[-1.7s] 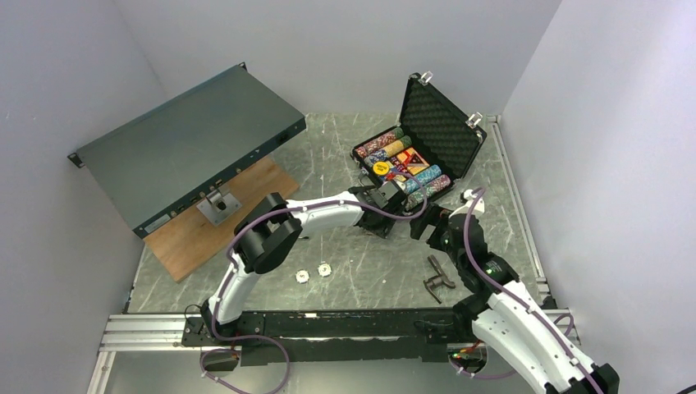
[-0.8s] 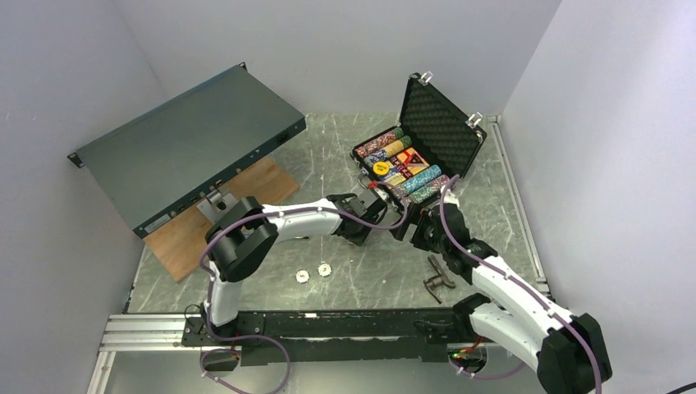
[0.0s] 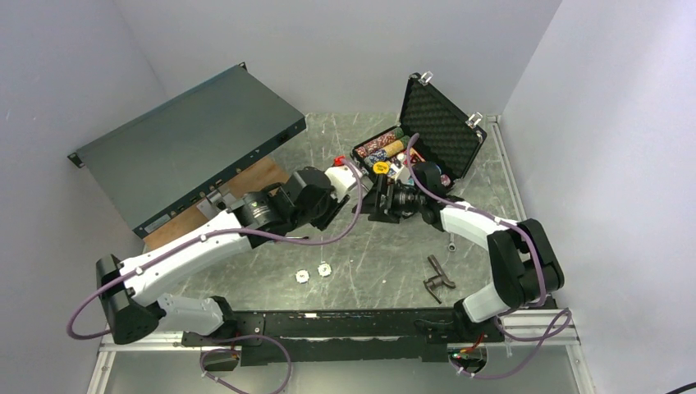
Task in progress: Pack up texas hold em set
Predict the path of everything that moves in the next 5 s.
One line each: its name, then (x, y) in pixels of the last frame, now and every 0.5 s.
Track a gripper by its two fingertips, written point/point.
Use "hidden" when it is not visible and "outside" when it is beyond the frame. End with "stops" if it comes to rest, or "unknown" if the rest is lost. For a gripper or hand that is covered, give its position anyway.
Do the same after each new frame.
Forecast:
robot's left gripper: (327, 202)/(336, 211) (317, 210)/(325, 221) (316, 212)/(323, 222) (317, 214)/(322, 221) (326, 218)/(330, 223) (315, 225)/(336, 239) (287, 223)/(316, 229) (282, 216)/(311, 218) (287, 212)/(314, 211) (282, 215)/(310, 213) (290, 221)/(306, 221)
robot's right gripper: (353, 210)/(367, 217) (329, 204)/(338, 208) (317, 212)/(322, 213) (314, 219)/(320, 221) (333, 218)/(341, 222) (355, 235)/(368, 237) (359, 243)/(372, 244) stops

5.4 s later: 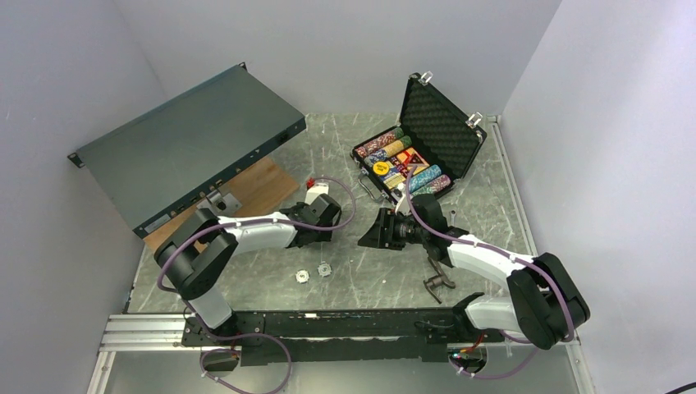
robot's left gripper: (307, 231)/(324, 233) (291, 225)/(315, 225) (301, 220)/(319, 221) (300, 223)/(317, 224) (301, 224)/(315, 225) (304, 222)/(314, 223) (303, 228)/(313, 230) (308, 229)/(318, 234) (323, 216)/(333, 220) (336, 206)/(346, 205) (338, 204)/(347, 200)
robot's right gripper: (359, 242)/(371, 243) (359, 242)/(371, 244) (358, 244)/(370, 245) (358, 243)/(370, 245) (357, 242)/(369, 244) (356, 241)/(368, 242) (354, 230)/(367, 230) (342, 218)/(355, 220) (346, 214)/(359, 215) (343, 210)/(358, 205) (345, 207)/(358, 202)

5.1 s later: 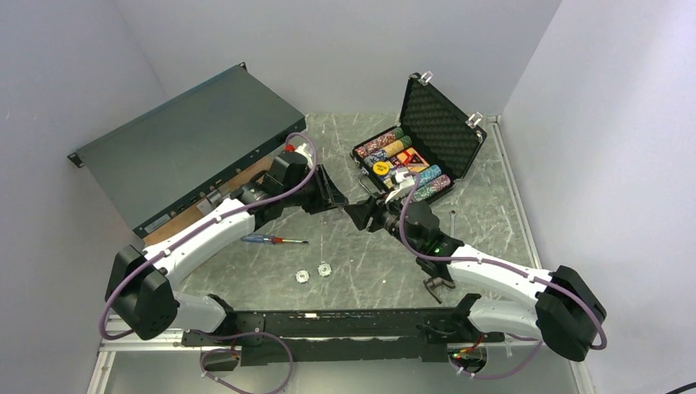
robot's left gripper: (338, 205)/(347, 201) (339, 207)/(347, 203) (338, 205)/(343, 203) (301, 187)/(329, 188) (269, 177)/(300, 194) (274, 183)/(303, 204) (279, 185)/(307, 207) (284, 186)/(311, 208) stops
robot's right gripper: (345, 206)/(357, 202) (344, 208)/(352, 205) (343, 206)/(344, 206) (363, 184)/(363, 183) (371, 149)/(372, 148) (368, 146)/(368, 146) (364, 154)/(372, 151) (363, 150)/(369, 148) (362, 140)/(365, 139) (364, 147)/(366, 146) (360, 135)/(362, 134)

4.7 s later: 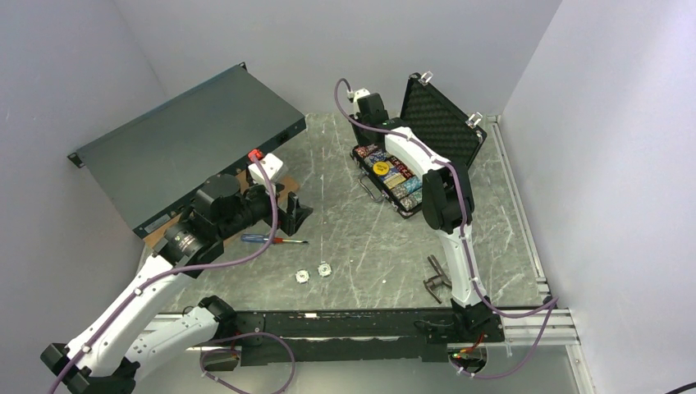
robot's left gripper: (286, 187)/(312, 209) (286, 187)/(312, 209) (287, 188)/(313, 209) (290, 189)/(316, 210) (308, 233)/(333, 247) (299, 258)/(328, 264) (308, 262)/(334, 269) (315, 268)/(335, 275) (316, 267)/(334, 274) (321, 267)/(332, 271) (322, 243)/(333, 248)
robot's right gripper: (360, 141)/(365, 139) (363, 148)/(364, 147) (361, 147)/(368, 145) (358, 177)/(378, 170) (373, 216)/(398, 211) (385, 215)/(413, 211) (392, 211)/(422, 210) (392, 214)/(421, 212) (390, 215)/(419, 214) (389, 216)/(418, 215) (397, 214)/(424, 219)

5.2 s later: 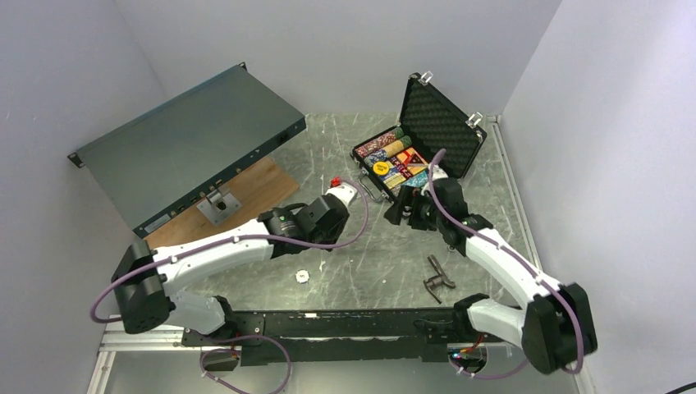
robot's left gripper: (324, 230)/(335, 237) (325, 218)/(334, 226) (325, 218)/(334, 227) (327, 221)/(336, 230) (327, 222)/(335, 231) (321, 215)/(340, 234) (289, 191)/(320, 213) (281, 195)/(313, 216) (281, 195)/(313, 216) (283, 196)/(314, 217) (296, 211)/(325, 230)
robot's right gripper: (385, 214)/(410, 218) (344, 204)/(361, 206) (326, 217)/(337, 218) (327, 224)/(332, 225) (327, 227)/(329, 227) (328, 227)/(328, 227) (350, 173)/(350, 172) (368, 150)/(368, 150) (367, 155)/(367, 155) (363, 157)/(371, 153) (372, 179)/(391, 174)

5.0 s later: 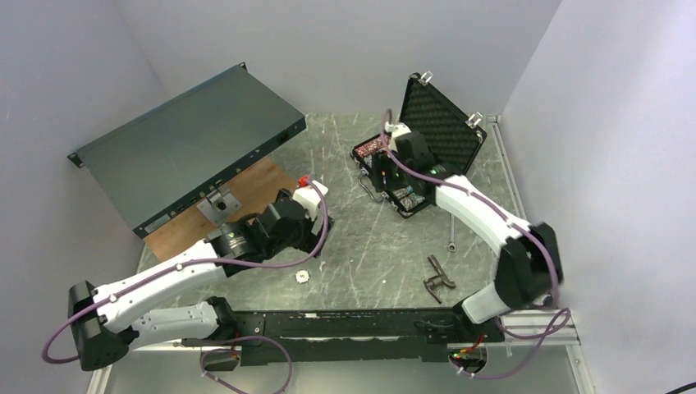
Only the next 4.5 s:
robot's left gripper: (297, 217)/(326, 236) (286, 273)/(314, 284) (290, 276)/(312, 284) (295, 272)/(311, 278) (297, 273)/(311, 278) (298, 273)/(309, 277) (317, 232)/(327, 239) (326, 226)/(334, 235) (328, 228)/(336, 237) (328, 233)/(336, 242)
robot's right gripper: (374, 182)/(393, 178) (376, 203)/(397, 199) (374, 210)/(394, 207) (374, 210)/(395, 207) (374, 210)/(394, 207) (375, 210)/(395, 206) (379, 210)/(401, 208) (343, 211)/(358, 210) (330, 222)/(340, 223) (327, 235)/(331, 237)

